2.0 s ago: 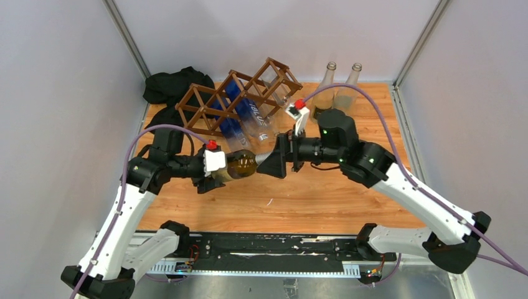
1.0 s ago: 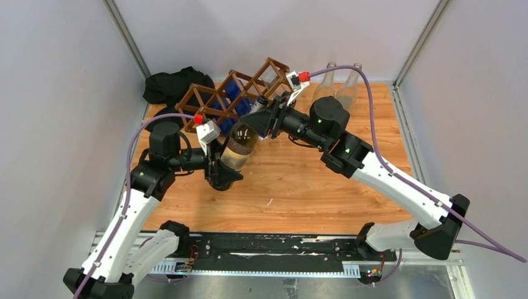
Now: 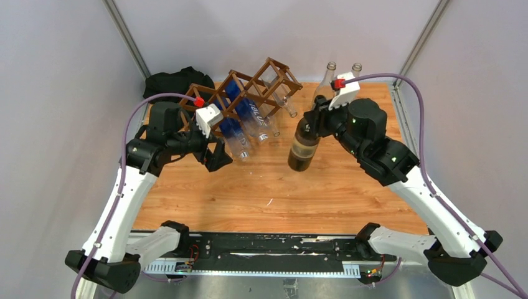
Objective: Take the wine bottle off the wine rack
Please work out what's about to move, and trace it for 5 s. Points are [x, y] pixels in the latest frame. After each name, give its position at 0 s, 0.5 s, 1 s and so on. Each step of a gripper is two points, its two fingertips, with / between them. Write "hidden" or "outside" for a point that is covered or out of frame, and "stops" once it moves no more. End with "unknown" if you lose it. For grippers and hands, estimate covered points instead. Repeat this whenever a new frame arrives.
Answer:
brown wine bottle: [305, 140] [322, 130] [321, 124] [317, 119] [314, 112] [314, 110] stops
robot's left gripper: [218, 141]/[233, 159] [194, 125]/[214, 137] [193, 116]/[210, 128] [185, 109]/[199, 119] [172, 107]/[187, 117] [166, 100]/[188, 114] [173, 100]/[195, 115] [175, 104]/[197, 119] stops
robot's right gripper: [305, 113]/[314, 110] [323, 104]/[332, 103] [323, 100]/[331, 99] [317, 98]/[325, 97] [315, 89]/[323, 89] [316, 84]/[324, 83] [315, 85]/[322, 84] [311, 84]/[333, 83] [303, 81]/[328, 81] [249, 117]/[270, 115] [236, 120]/[255, 120]

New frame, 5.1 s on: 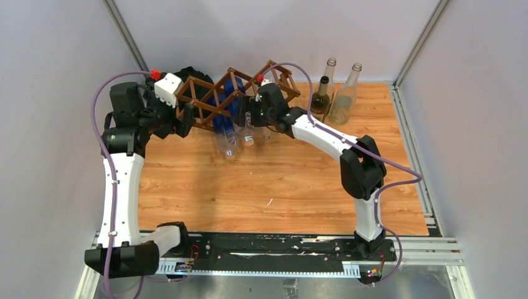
blue square bottle: [241, 111] [241, 111] [241, 111] [241, 112] [245, 125] [253, 143] [263, 162] [272, 178] [276, 190] [273, 190] [269, 186]
robot's left gripper: [172, 106]/[196, 119] [172, 106]/[196, 120] [173, 109]/[197, 124] [175, 113]/[197, 128] [180, 126]/[199, 143] [184, 130]/[200, 150] [195, 130]/[208, 154] [233, 150]/[230, 179] [250, 159]/[240, 185] [249, 164]/[241, 181] [246, 161]/[243, 179]
robot's right gripper: [235, 121]/[255, 120] [232, 121]/[251, 122] [232, 116]/[246, 118] [233, 117]/[246, 120] [237, 131]/[250, 133] [247, 150]/[259, 151] [259, 167]/[269, 168] [274, 193]/[284, 191] [268, 196]/[278, 194] [264, 196]/[274, 192] [271, 184]/[284, 174]

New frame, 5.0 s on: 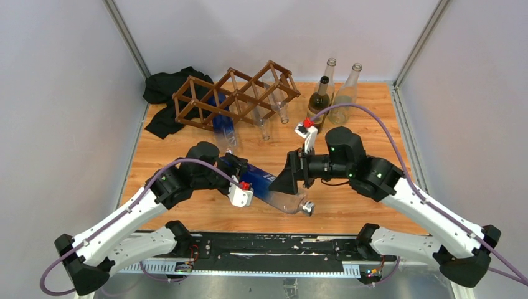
blue square bottle: [270, 188] [266, 165] [267, 143] [271, 146] [272, 147] [290, 143] [329, 130] [336, 117] [335, 112] stops
robot's left gripper: [247, 162]/[243, 180] [241, 163]/[246, 183] [256, 156]/[261, 171] [264, 171]/[262, 186] [264, 176]/[260, 190] [249, 147]/[255, 170] [218, 120]/[236, 138] [214, 114]/[233, 133] [216, 111]/[233, 132] stops
robot's right gripper: [269, 187]/[282, 178] [298, 154]/[311, 136] [304, 155]/[319, 137] [272, 157]/[286, 141] [260, 146]/[264, 136] [278, 144]/[291, 135] [323, 124]/[341, 122] [331, 110]/[348, 110] [330, 103]/[346, 104] [331, 104]/[347, 105] [335, 95]/[358, 97]

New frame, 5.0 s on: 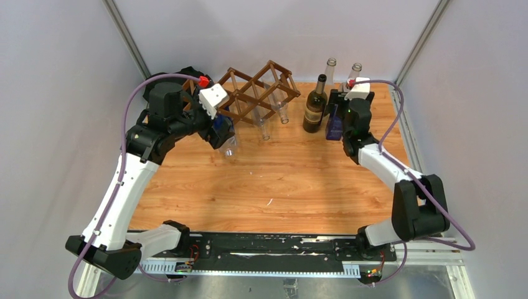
clear glass bottle: [276, 97] [276, 97] [276, 97] [276, 97] [276, 97] [276, 97] [276, 97] [276, 98] [277, 102] [280, 112] [284, 122]
robot's left gripper: [218, 110]/[235, 132] [212, 108]/[231, 129] [211, 108]/[230, 129] [210, 108]/[229, 129] [209, 108]/[228, 130] [209, 109]/[228, 131] [209, 109]/[227, 132] [208, 110]/[227, 133] [208, 110]/[227, 133] [208, 110]/[226, 133] [208, 114]/[225, 138]
robot's right gripper: [334, 96]/[357, 98] [340, 96]/[364, 102] [289, 107]/[308, 107] [268, 109]/[283, 109] [272, 108]/[287, 108] [270, 115]/[282, 113] [269, 113]/[285, 111] [274, 112]/[282, 111] [277, 121]/[285, 120] [282, 138]/[289, 138] [283, 146]/[290, 146]

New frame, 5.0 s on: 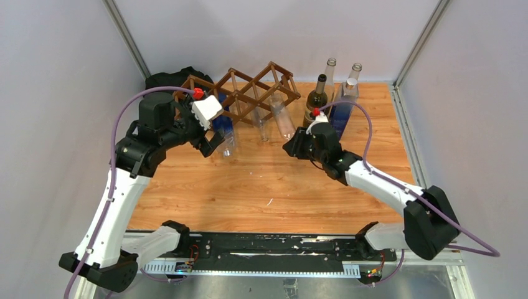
clear glass bottle: [284, 121] [281, 144] [275, 158] [267, 168] [264, 171] [267, 166] [265, 158] [265, 154] [275, 150] [323, 136] [357, 132]
robot's left gripper: [208, 114]/[225, 138] [212, 123]/[224, 149] [228, 140]/[233, 167] [242, 155]/[244, 180] [243, 172]/[241, 188] [246, 169]/[244, 185] [251, 166]/[249, 181] [251, 167]/[250, 181] [246, 156]/[249, 179] [221, 127]/[236, 148] [216, 120]/[234, 141]
robot's right gripper: [284, 146]/[290, 147] [290, 160]/[296, 161] [293, 173]/[299, 173] [281, 181]/[286, 179] [274, 185]/[278, 181] [274, 180]/[286, 168] [271, 168]/[282, 156] [254, 157]/[259, 146] [262, 149]/[271, 140] [322, 133]/[339, 131] [361, 126]/[378, 131]

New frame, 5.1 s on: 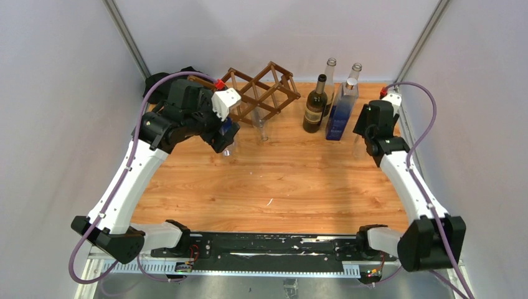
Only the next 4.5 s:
clear glass bottle: [364, 132] [363, 123] [362, 116] [362, 117] stops
robot's left gripper: [216, 119]/[234, 140] [216, 118]/[234, 139] [216, 117]/[234, 138] [217, 117]/[234, 138] [216, 116]/[234, 137] [208, 113]/[228, 131] [195, 113]/[216, 127] [173, 119]/[196, 129] [170, 124]/[192, 134] [170, 133]/[190, 144]
robot's right gripper: [363, 124]/[380, 130] [362, 109]/[377, 114] [359, 109]/[374, 114] [358, 104]/[380, 111] [365, 87]/[389, 96] [336, 76]/[360, 82] [252, 123]/[274, 118] [219, 136]/[240, 132] stops

